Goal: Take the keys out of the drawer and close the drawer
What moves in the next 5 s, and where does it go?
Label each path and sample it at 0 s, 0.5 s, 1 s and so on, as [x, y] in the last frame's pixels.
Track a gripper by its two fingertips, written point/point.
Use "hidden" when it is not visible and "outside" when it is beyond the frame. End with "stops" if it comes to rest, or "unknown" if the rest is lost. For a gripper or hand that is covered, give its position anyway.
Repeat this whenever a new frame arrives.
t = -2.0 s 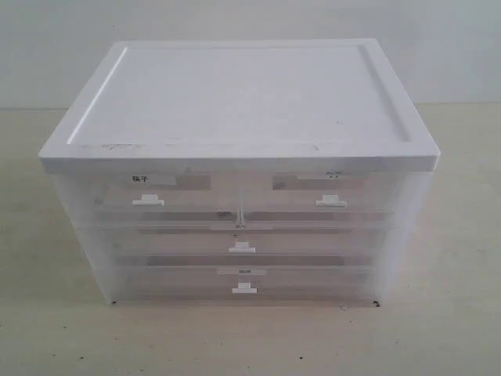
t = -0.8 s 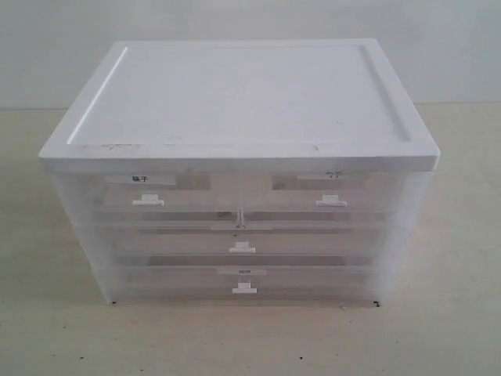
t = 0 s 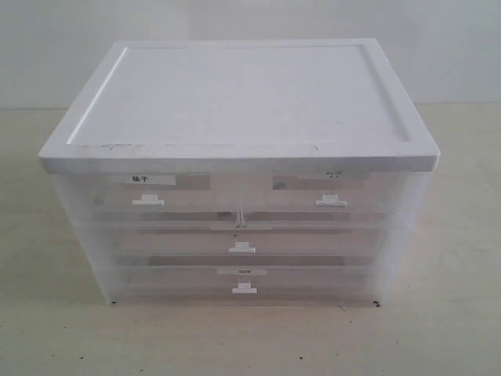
wide translucent drawer: [241, 231] [241, 231] [242, 230] [246, 227] [247, 226] [247, 226] [247, 226] [248, 225] [250, 221] [250, 219] [254, 258]
white plastic drawer cabinet: [240, 167] [240, 167] [241, 166] [244, 164] [245, 163] [245, 163] [245, 163] [246, 162] [247, 161] stops
robot's left gripper: outside [28, 219]/[30, 223] [36, 249]/[39, 253] [23, 230]/[26, 235] outside [186, 260]/[187, 266] [214, 265]/[218, 309] [237, 238]/[240, 273] [253, 235]/[256, 264] [252, 237]/[253, 241] [259, 304]/[259, 309]
robot's right gripper: outside outside [343, 212]/[343, 212] [343, 202]/[343, 202] [343, 202]/[343, 202] [344, 201]/[344, 201] [344, 201]/[344, 201] [344, 201]/[344, 201] [345, 200]/[345, 200] stops

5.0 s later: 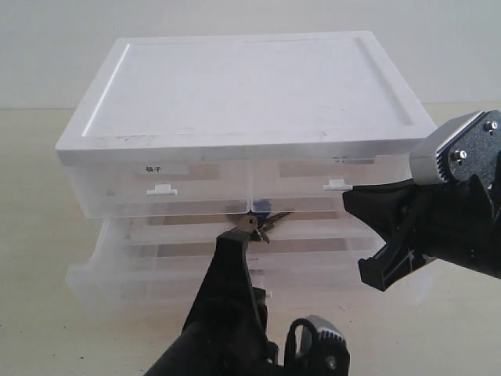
bunch of keys with blue fob: [254, 223] [254, 242] [254, 242] [254, 242] [254, 242] [250, 247] [240, 256] [228, 265] stops
wide translucent drawer: [254, 258] [257, 276] [257, 276] [257, 276] [257, 276] [254, 284] [243, 296] [227, 304] [224, 305] stops
white plastic drawer cabinet: [249, 158] [247, 160] [247, 160] [247, 160] [247, 160] [244, 162] [231, 166] [217, 167] stops
robot's left gripper: [259, 304]/[259, 309] [264, 374]/outside [273, 370]/outside [224, 257]/[244, 342] [231, 291]/[242, 350] [221, 318]/[222, 341] [207, 332]/[208, 349] [172, 292]/[174, 358] [250, 290]/outside [196, 246]/[256, 291] [195, 249]/[252, 280]

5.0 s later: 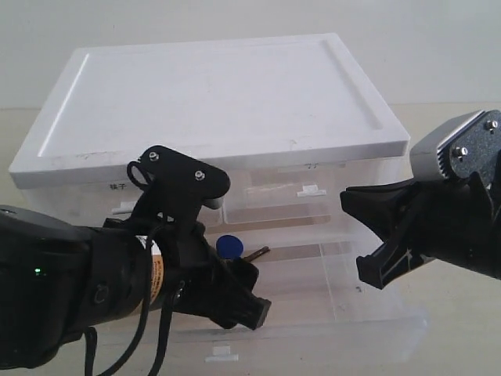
bunch of keys with blue fob: [225, 266] [231, 262] [247, 263] [260, 280] [265, 285] [265, 281] [280, 290] [267, 286] [237, 286] [223, 290] [219, 290]
wide translucent drawer: [222, 304] [224, 305] [224, 305] [224, 305] [223, 310] [223, 307] [229, 310] [227, 308] [221, 298] [219, 293] [219, 293]
white plastic drawer cabinet: [214, 166] [214, 165] [214, 165] [214, 165] [214, 166] [214, 165] [214, 165] [211, 163] [207, 159] stops
robot's left gripper: [195, 249]/[252, 280] [211, 262]/[250, 284] [237, 266]/[259, 284] [253, 253]/[257, 256] [226, 248]/[276, 307] [207, 260]/[257, 290] [255, 245]/[305, 281] [250, 264]/[292, 299] [241, 244]/[246, 248] [228, 226]/[243, 238] [204, 255]/[253, 282]

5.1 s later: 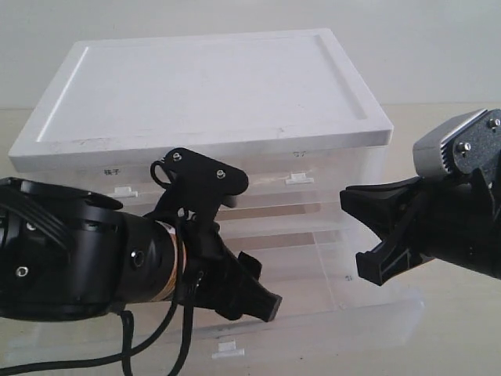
bunch of keys with blue fob: [218, 290] [215, 291] [216, 297] [221, 295] [217, 306] [202, 299] [198, 298] [198, 298] [198, 298] [194, 292] [187, 282]
wide translucent drawer: [219, 293] [219, 293] [219, 293] [219, 293] [220, 303] [219, 297] [219, 295] [219, 295] [219, 295] [215, 291] [208, 284]
robot's left gripper: [212, 257]/[259, 282] [219, 265]/[227, 271] [229, 255]/[233, 257] [204, 261]/[239, 295] [204, 271]/[250, 306] [205, 272]/[209, 275] [169, 201]/[173, 204] [54, 147]/[57, 151] [32, 238]/[36, 240] [54, 194]/[58, 195] [59, 166]/[64, 166]
robot's right gripper: [343, 196]/[343, 196] [343, 196]/[343, 196] [343, 196]/[343, 196] [343, 196]/[343, 196] [343, 196]/[343, 196] [343, 196]/[343, 196] [341, 182]/[341, 182] [424, 80]/[424, 80] [454, 103]/[454, 103] [455, 104]/[455, 104] [456, 107]/[456, 107]

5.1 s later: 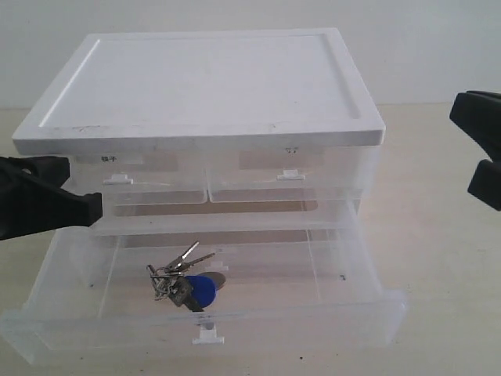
bunch of keys with blue fob: [186, 280] [186, 280] [186, 280] [186, 280] [186, 280] [186, 282] [185, 276] [182, 262] [211, 280] [211, 279] [221, 251]
wide translucent drawer: [207, 282] [207, 282] [207, 282] [207, 282] [207, 282] [207, 282] [207, 281] [207, 278] [209, 276] [209, 275] [216, 268]
robot's left gripper: [63, 166]/[68, 166] outside outside outside outside outside outside outside outside stops
robot's right gripper: [456, 107]/[456, 107] [477, 42]/[477, 42] [447, 90]/[447, 90] [282, 219]/[304, 192] [184, 264]/[207, 218] [165, 287]/[197, 240] [172, 286]/[189, 260] [182, 251]/[182, 249] [191, 239]/[196, 229] [189, 289]/[217, 247] [211, 237]/[215, 229]

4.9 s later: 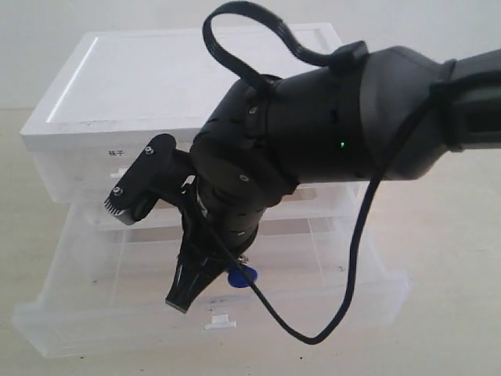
bunch of keys with blue fob: [219, 266] [226, 187] [240, 147] [262, 134] [270, 131] [271, 131] [272, 131] [273, 135] [265, 178] [228, 267] [215, 305]
wide translucent drawer: [214, 269] [218, 266] [214, 257] [206, 242] [203, 235] [204, 227] [205, 219] [208, 205] [210, 201] stops
white plastic drawer cabinet: [206, 146] [208, 144] [208, 142] [207, 137] stops
robot's left gripper: outside outside [66, 317]/[68, 321] [150, 277]/[153, 280] [158, 271]/[161, 274] [184, 290]/[186, 293] [193, 248]/[195, 250] [196, 224]/[199, 226] [176, 215]/[179, 217] [8, 152]/[12, 154] outside
robot's right gripper: [210, 249]/[215, 239] [206, 168]/[212, 160] [237, 82]/[245, 72] [254, 91]/[261, 81] [256, 93]/[264, 83] [256, 93]/[264, 83] [257, 93]/[264, 83] [259, 95]/[266, 85] [257, 134]/[264, 125] [212, 258]/[217, 249] [188, 283]/[199, 261]

